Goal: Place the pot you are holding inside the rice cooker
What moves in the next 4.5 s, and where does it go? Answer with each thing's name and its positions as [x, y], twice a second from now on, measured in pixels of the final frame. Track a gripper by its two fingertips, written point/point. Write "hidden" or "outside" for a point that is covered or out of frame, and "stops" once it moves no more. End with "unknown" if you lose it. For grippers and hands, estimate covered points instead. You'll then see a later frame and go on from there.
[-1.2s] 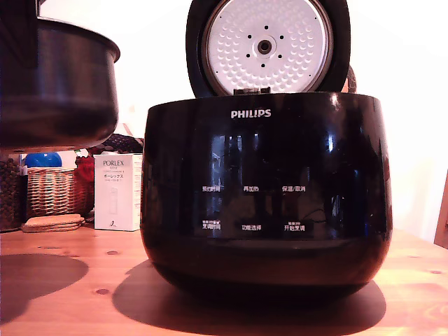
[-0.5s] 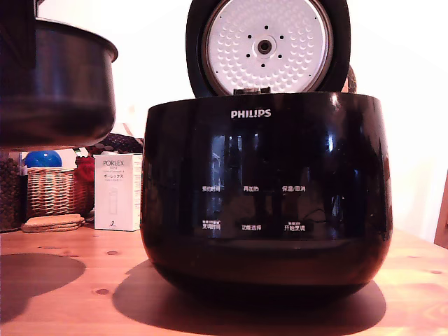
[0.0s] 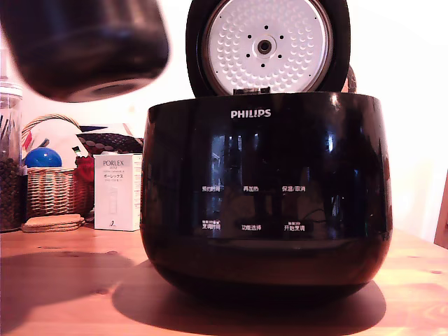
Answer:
dark metal inner pot: [83, 34] [175, 14] [238, 38] [252, 70] [254, 83] [253, 92] [256, 104] [259, 123] [260, 144] [260, 144]
black robot gripper: outside outside outside [225, 84]/[230, 79] [222, 86]/[228, 81] [222, 96]/[228, 91] [225, 108]/[231, 101] [218, 111]/[228, 105] [197, 97]/[211, 79] [172, 59]/[181, 13]

